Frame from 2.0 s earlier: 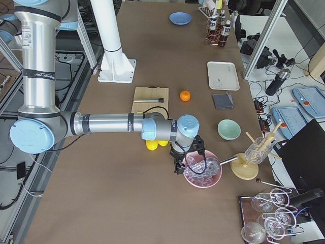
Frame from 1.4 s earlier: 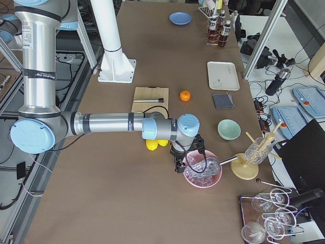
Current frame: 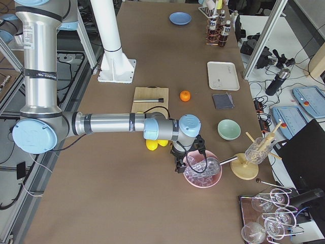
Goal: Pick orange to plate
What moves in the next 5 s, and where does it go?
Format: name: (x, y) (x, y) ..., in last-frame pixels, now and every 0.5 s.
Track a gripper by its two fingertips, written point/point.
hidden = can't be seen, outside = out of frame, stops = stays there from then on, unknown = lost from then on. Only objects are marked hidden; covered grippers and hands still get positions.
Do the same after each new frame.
robot's left gripper: outside outside outside outside outside/(181, 1) (181, 3)/(180, 7) (180, 6)/(179, 10) (180, 8)/(179, 12) (180, 11)/(178, 15) (180, 13)/(179, 15) (183, 13)/(183, 13)
robot's right gripper: (172, 154)/(177, 170) (171, 153)/(176, 170) (172, 152)/(177, 168) (172, 151)/(177, 167) (172, 146)/(177, 162) (173, 137)/(179, 153) (172, 134)/(179, 150) (172, 134)/(178, 149) (172, 133)/(178, 148) (172, 133)/(179, 148) (180, 125)/(186, 139)

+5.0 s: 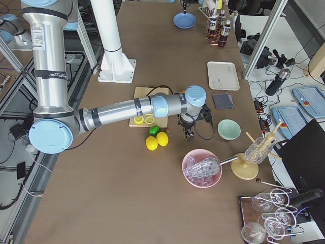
blue plate: (184, 20) (185, 28) (186, 35) (184, 44) (178, 55) (171, 67) (170, 70) stops
orange: (185, 96) (185, 96) (185, 96) (185, 96) (185, 96) (185, 96) (185, 96) (185, 94) (187, 91) (184, 80) (176, 69)
robot's left gripper: (184, 13)/(184, 13) (188, 15)/(188, 15) (183, 26)/(183, 26) (178, 42)/(178, 42) (169, 56)/(169, 56) (165, 61)/(165, 62) (164, 62)/(164, 62) (164, 62)/(164, 62) (164, 62)/(164, 63) (166, 55)/(168, 58) (179, 37)/(179, 40)
robot's right gripper: (181, 124)/(186, 138) (190, 105)/(194, 118) (189, 87)/(193, 98) (186, 84)/(188, 94) (181, 89)/(183, 98) (181, 90)/(182, 99) (181, 91)/(182, 100) (183, 90)/(184, 99) (185, 92)/(186, 99) (185, 78)/(186, 86) (172, 63)/(172, 70)

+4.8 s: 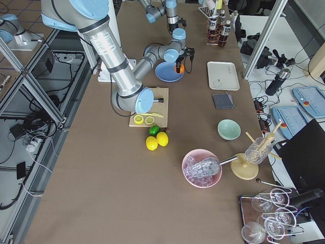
orange: (179, 69) (172, 69) (169, 69) stops
robot's left gripper: (173, 46)/(174, 49) (181, 34)/(181, 37) (181, 33)/(182, 37) (182, 33)/(183, 36) (186, 23)/(187, 27) (190, 1)/(189, 5) outside outside stops
robot's right gripper: (180, 66)/(179, 74) (169, 64)/(169, 71) (169, 66)/(168, 73) (169, 66)/(168, 75) (176, 71)/(176, 80) (185, 99)/(187, 110) (179, 138)/(185, 153) (175, 148)/(181, 164) stops

